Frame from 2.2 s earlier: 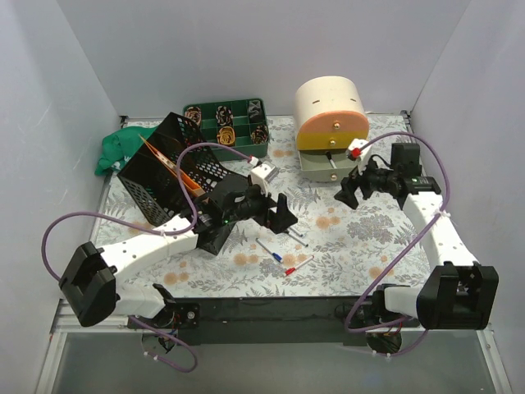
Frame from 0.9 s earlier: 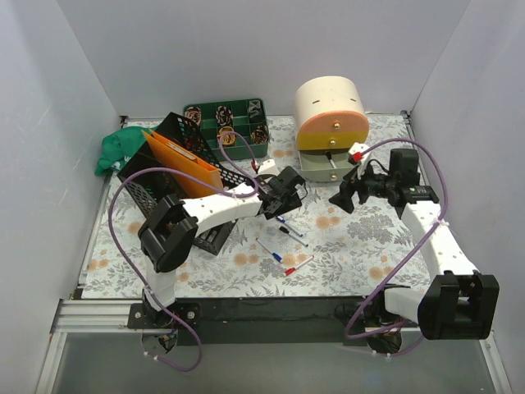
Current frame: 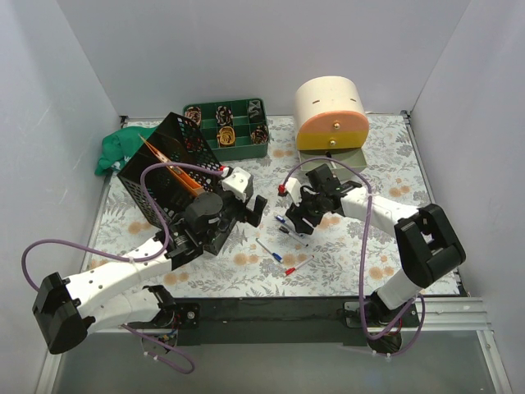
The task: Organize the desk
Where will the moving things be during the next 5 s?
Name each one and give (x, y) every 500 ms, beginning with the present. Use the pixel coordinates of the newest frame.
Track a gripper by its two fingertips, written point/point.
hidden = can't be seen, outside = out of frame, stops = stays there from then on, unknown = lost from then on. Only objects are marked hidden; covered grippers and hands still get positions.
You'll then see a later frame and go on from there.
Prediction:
blue-capped marker: (289, 226) (289, 226) (291, 219) (303, 197) (329, 155) (331, 164) hidden hidden (328, 161) stops
robot's left gripper: (238, 182)/(266, 199) (237, 181)/(265, 198) (238, 182)/(266, 199) (239, 182)/(266, 200) (239, 182)/(267, 200) (244, 185)/(270, 205) (267, 222)/(275, 254) (271, 240)/(266, 269) (268, 247)/(264, 259) (269, 241)/(265, 254) (270, 244)/(268, 249)
robot's right gripper: (296, 231)/(303, 216) (296, 232)/(301, 220) (301, 224)/(301, 223) (312, 199)/(312, 199) (340, 157)/(340, 157) (341, 158)/(344, 147) (323, 183)/(329, 169) (317, 207)/(326, 179) stops

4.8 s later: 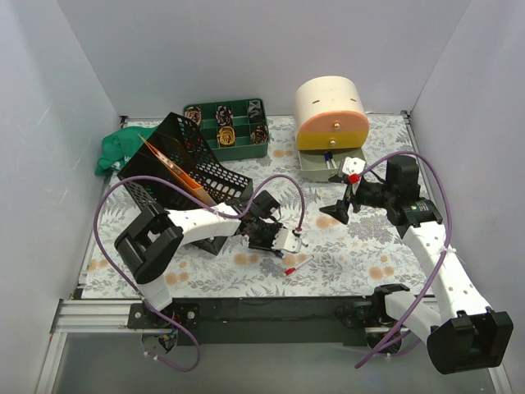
blue-capped marker: (271, 249) (271, 248) (273, 246) (279, 240) (284, 230) (292, 222) (299, 217) (304, 214) (309, 212) (313, 210) (321, 185)
robot's left gripper: (270, 243)/(268, 249) (271, 245)/(268, 252) (273, 248)/(273, 250) (280, 238)/(280, 240) (288, 226)/(289, 228) (297, 215)/(298, 217) (305, 212)/(306, 213) (308, 214)/(309, 216) (309, 215)/(311, 219) (290, 206)/(302, 233) (267, 215)/(281, 244)
robot's right gripper: (319, 207)/(328, 180) (319, 208)/(328, 180) (320, 207)/(329, 179) (317, 213)/(323, 187) (312, 224)/(313, 198) (309, 231)/(305, 205) (307, 228)/(304, 205) (306, 224)/(303, 207) (305, 213)/(305, 212) (306, 210)/(306, 208) (321, 163)/(322, 160)

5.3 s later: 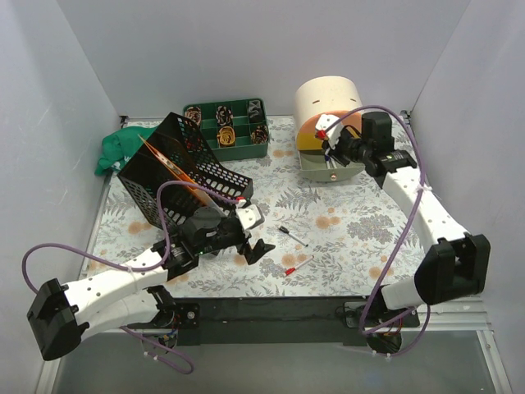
black-capped marker: (294, 236) (294, 236) (294, 236) (294, 236) hidden (294, 231) (297, 218) hidden hidden (331, 160) (331, 160)
robot's left gripper: (261, 216)/(275, 246) (255, 216)/(270, 246) (254, 216)/(269, 246) (252, 214)/(267, 244) stops
robot's right gripper: (323, 150)/(325, 147) (322, 153)/(326, 143) (299, 192)/(301, 180) (295, 244)/(298, 228) (295, 244)/(299, 231) (298, 235)/(298, 234) (306, 214)/(306, 213) (333, 157)/(333, 156) (336, 160)/(339, 149) (321, 180)/(323, 168) (307, 255)/(300, 239)

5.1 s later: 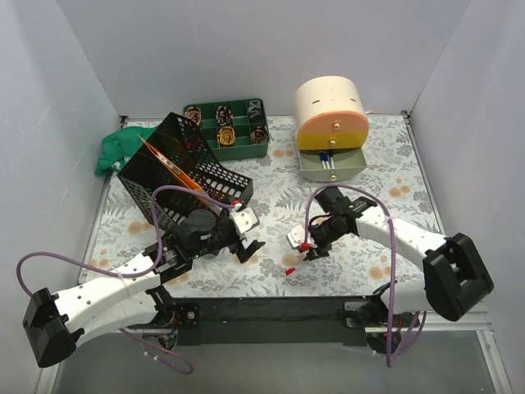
red-capped marker: (299, 265) (299, 265) (300, 255) (312, 220) hidden hidden hidden hidden hidden hidden hidden
grey-green drawer: (332, 165) (332, 165) (332, 165) (332, 165) (332, 165) (332, 165) (332, 165) (332, 164) (332, 159) (331, 154) (330, 152)
robot's right gripper: (303, 261)/(296, 247) (300, 267)/(295, 259) (296, 261)/(296, 261) (320, 202)/(320, 202) (334, 161)/(334, 159) (329, 162)/(330, 155) (333, 181)/(333, 181) (342, 189)/(342, 189) (339, 169)/(341, 165) (333, 165)/(335, 158) (333, 162)/(337, 154)

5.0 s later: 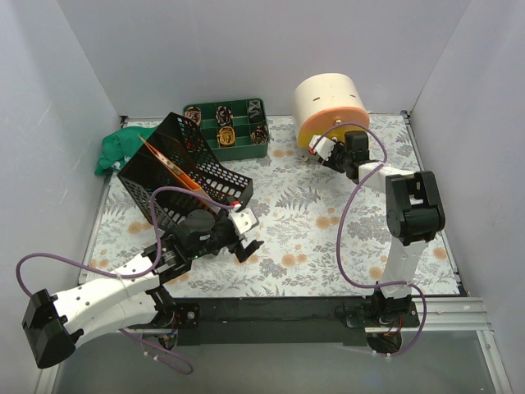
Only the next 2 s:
robot's left gripper: (248, 212)/(264, 241) (248, 213)/(265, 241) (254, 190)/(276, 216) (227, 161)/(257, 180) unknown
robot's right gripper: (332, 161)/(336, 153) (343, 166)/(352, 154) (366, 159)/(398, 148) (391, 159)/(427, 158) unknown

